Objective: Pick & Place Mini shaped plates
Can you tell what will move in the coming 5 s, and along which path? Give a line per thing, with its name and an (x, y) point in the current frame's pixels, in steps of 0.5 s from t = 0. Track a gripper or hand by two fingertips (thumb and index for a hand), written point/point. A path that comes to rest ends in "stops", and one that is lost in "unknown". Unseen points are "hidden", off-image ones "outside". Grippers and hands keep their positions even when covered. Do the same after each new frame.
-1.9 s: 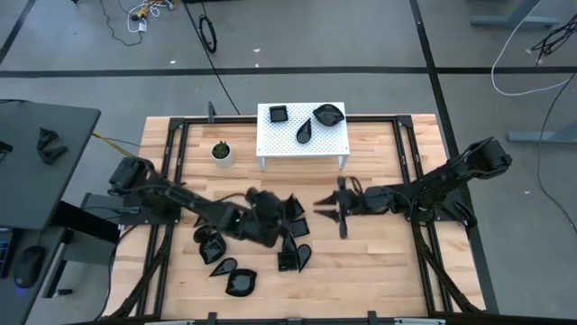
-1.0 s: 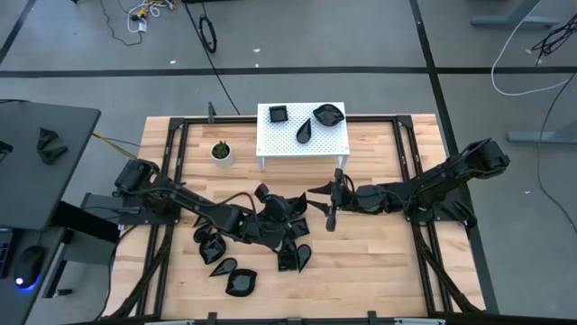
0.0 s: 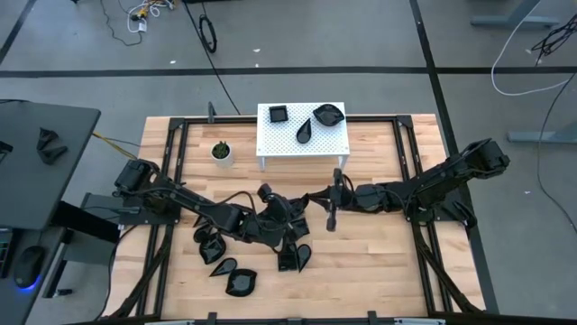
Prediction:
black teardrop plate: (302, 203) (305, 167) (306, 129) stops
black square plate: hidden hidden (279, 224) (279, 224) (279, 224) (279, 224) (279, 224) (279, 224) (279, 223) (279, 212) (279, 156)
robot's left gripper: (301, 201)/(301, 202) (292, 191)/(299, 201) (288, 198)/(294, 207) (288, 198)/(294, 207) (288, 198)/(294, 207) (286, 200)/(292, 208) (273, 220)/(277, 228) (278, 228)/(280, 235) (279, 229)/(280, 230) (280, 223)/(280, 224) (277, 152)/(277, 152)
robot's right gripper: (306, 196)/(307, 195) (311, 154)/(311, 154) (313, 121)/(313, 121) (310, 125)/(311, 124) (308, 123)/(314, 119) (304, 171)/(306, 162) (327, 222)/(326, 213) (323, 217)/(322, 209) stops

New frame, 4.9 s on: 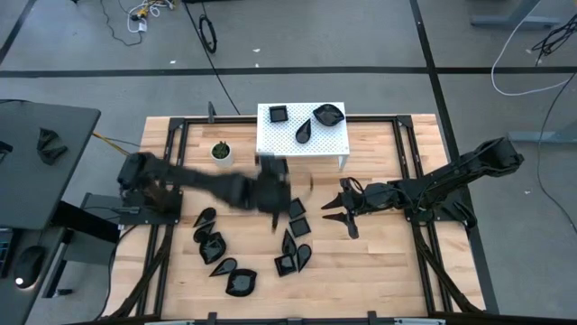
black square plate: (279, 167) (279, 111) stops
human hand: outside outside (255, 314)/(225, 318) (251, 310)/(224, 316) (251, 315)/(234, 322) outside outside outside outside (252, 319)/(242, 323) (252, 310)/(243, 321)
robot's left gripper: (278, 169)/(278, 169) (283, 115)/(283, 115) (283, 113)/(283, 114) (279, 112)/(280, 114) (279, 107)/(283, 116) (283, 115)/(286, 122) (273, 116)/(275, 123) (274, 121)/(275, 128) (280, 125)/(279, 129) (279, 123)/(279, 130) (278, 121)/(278, 125)

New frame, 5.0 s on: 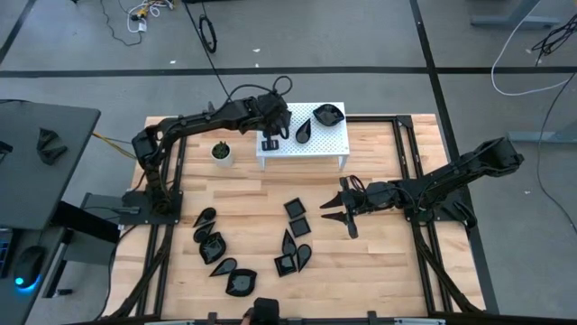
robot's left gripper: (278, 121)/(278, 125) (276, 119)/(276, 123) (275, 118)/(276, 121) (259, 125)/(260, 129) (275, 175)/(276, 179) (228, 239)/(229, 240) (204, 264)/(211, 267) (201, 261)/(210, 264) (186, 259)/(195, 264) (201, 259)/(203, 267) (209, 261)/(209, 267)

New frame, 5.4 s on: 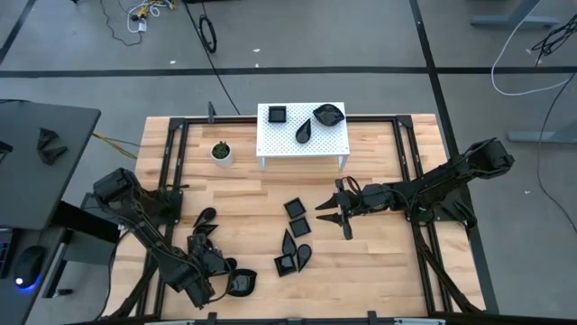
black leaf-shaped plate: (212, 260) (240, 245) (289, 223) (314, 216) (318, 219) (319, 219) (320, 220) (321, 222) (321, 223) (322, 227) (322, 195)
robot's left gripper: (209, 263)/(209, 264) (237, 258)/(237, 258) (308, 229)/(308, 229) (314, 227)/(314, 227) (315, 227)/(312, 234) (277, 226)/(278, 233) (281, 232)/(282, 237) stops
robot's right gripper: (316, 217)/(316, 209) (317, 217)/(316, 209) (343, 221)/(340, 213) (354, 217)/(353, 210) (341, 222)/(340, 215) (323, 211)/(323, 203) (323, 212)/(322, 205) (326, 212)/(326, 210) (326, 215)/(326, 210) (326, 218)/(326, 216) (324, 205)/(324, 205)

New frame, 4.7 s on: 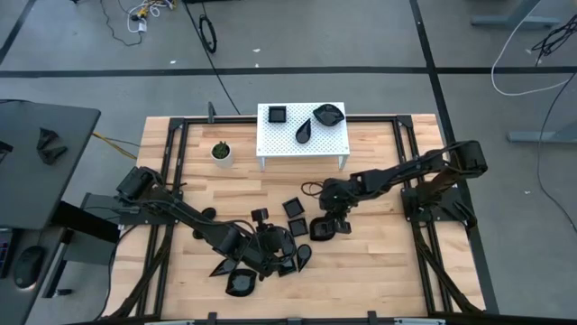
black leaf-shaped plate: (323, 229) (322, 172) (325, 148) (328, 124) (329, 114) stops
robot's right gripper: (326, 218)/(326, 218) (332, 163)/(332, 163) (340, 114)/(340, 114) (342, 112)/(343, 112) (338, 108)/(343, 105) (327, 149)/(328, 139) (337, 225)/(335, 216) (333, 220)/(330, 211) stops

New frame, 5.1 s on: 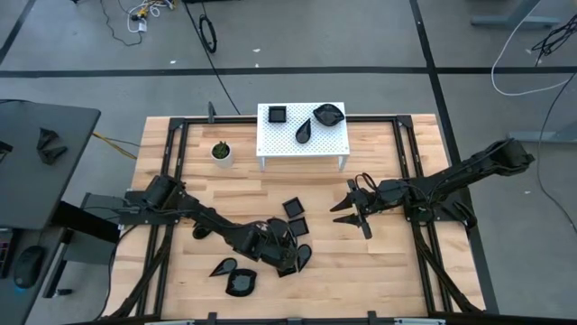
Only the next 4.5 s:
black teardrop plate: (289, 243) (282, 224) (290, 183) (301, 149) (304, 128) (303, 132) stops
black square plate: (285, 265) (279, 247) (280, 236) stops
robot's left gripper: (285, 239)/(287, 241) (280, 222)/(280, 222) (286, 181)/(286, 181) (307, 120)/(308, 120) (303, 122)/(304, 123) (301, 123)/(303, 124) (289, 137)/(292, 140) (281, 187)/(282, 188) (281, 211)/(287, 215) (286, 206)/(292, 209)

